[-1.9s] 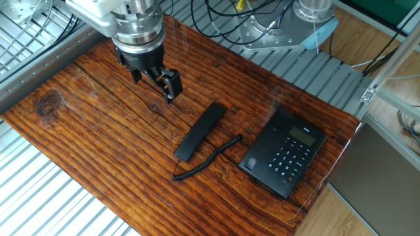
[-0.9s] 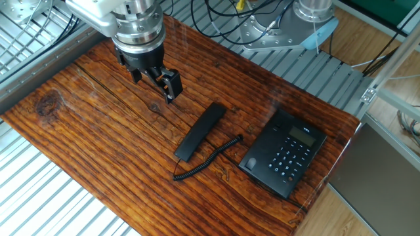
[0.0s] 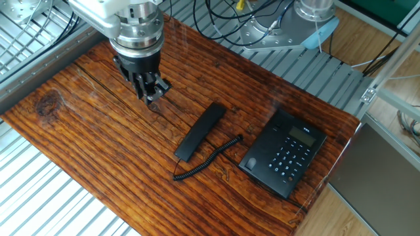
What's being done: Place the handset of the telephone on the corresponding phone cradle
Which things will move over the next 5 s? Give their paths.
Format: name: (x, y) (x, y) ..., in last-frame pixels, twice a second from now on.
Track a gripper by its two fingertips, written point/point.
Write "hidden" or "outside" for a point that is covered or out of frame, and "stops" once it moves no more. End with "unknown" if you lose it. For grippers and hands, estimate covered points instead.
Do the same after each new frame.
gripper: (145, 98)/(145, 98) (144, 101)/(144, 101) (138, 102)/(138, 102) (140, 103)/(140, 103) (154, 108)/(153, 108) (157, 109)/(157, 109) (157, 107)/(157, 107) (165, 105)/(165, 105) (171, 99)/(163, 95) (182, 110)/(174, 105) (198, 139)/(181, 129)

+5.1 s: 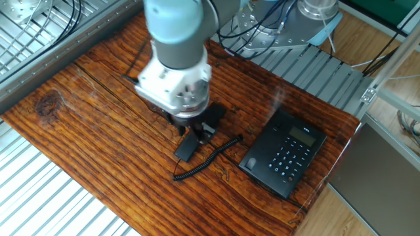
black telephone handset: (199, 131) (199, 131) (199, 131) (199, 131) (198, 131) (198, 131) (199, 131) (201, 129) (199, 128) (201, 128) (215, 130)
gripper: (200, 142)/(184, 132) (206, 139)/(184, 127) (206, 137)/(186, 125) (206, 136)/(188, 124) (209, 134)/(193, 121) (210, 133)/(195, 122) (212, 131)/(199, 120) (212, 127)/(201, 118) (208, 124)/(202, 119) (210, 124)/(205, 120) (228, 124)/(222, 120)

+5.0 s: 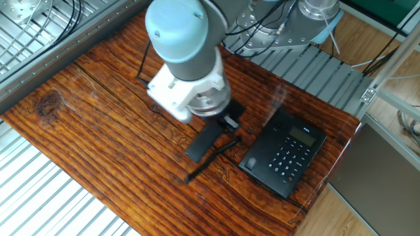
black telephone handset: (215, 130) (236, 134) (238, 131) (245, 131) (266, 135) (272, 138) (273, 141) (276, 139) (278, 132) (272, 134) (270, 136)
gripper: (222, 124)/(216, 120) (244, 128)/(238, 123) (248, 124)/(244, 121) (245, 121)/(239, 118) (271, 126)/(267, 123) (287, 131)/(282, 127) (284, 136)/(278, 131) (283, 133)/(277, 129) (287, 126)/(281, 121) (283, 124)/(277, 119) (282, 126)/(275, 121)

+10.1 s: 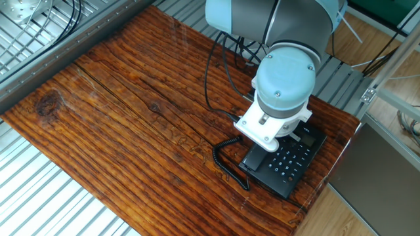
gripper: (279, 133)/(270, 127) (288, 137)/(263, 122) (289, 135)/(263, 120) (286, 134)/(261, 119) (298, 141)/(275, 126) (307, 148)/(285, 134) (305, 157)/(283, 142) (301, 161)/(279, 146) (299, 164)/(276, 149) (296, 167)/(274, 152) (293, 168)/(271, 153)

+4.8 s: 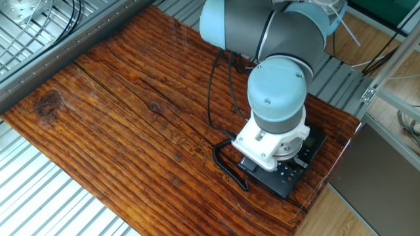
gripper: (294, 166)/(272, 151) (295, 170)/(273, 155) (298, 170)/(275, 155) (289, 159)/(282, 154) (264, 139)/(263, 139) (237, 125)/(237, 125) (214, 120)/(213, 120) (202, 110)/(201, 110) (194, 106)/(193, 106) (192, 103)/(191, 103) (207, 115)/(207, 115)

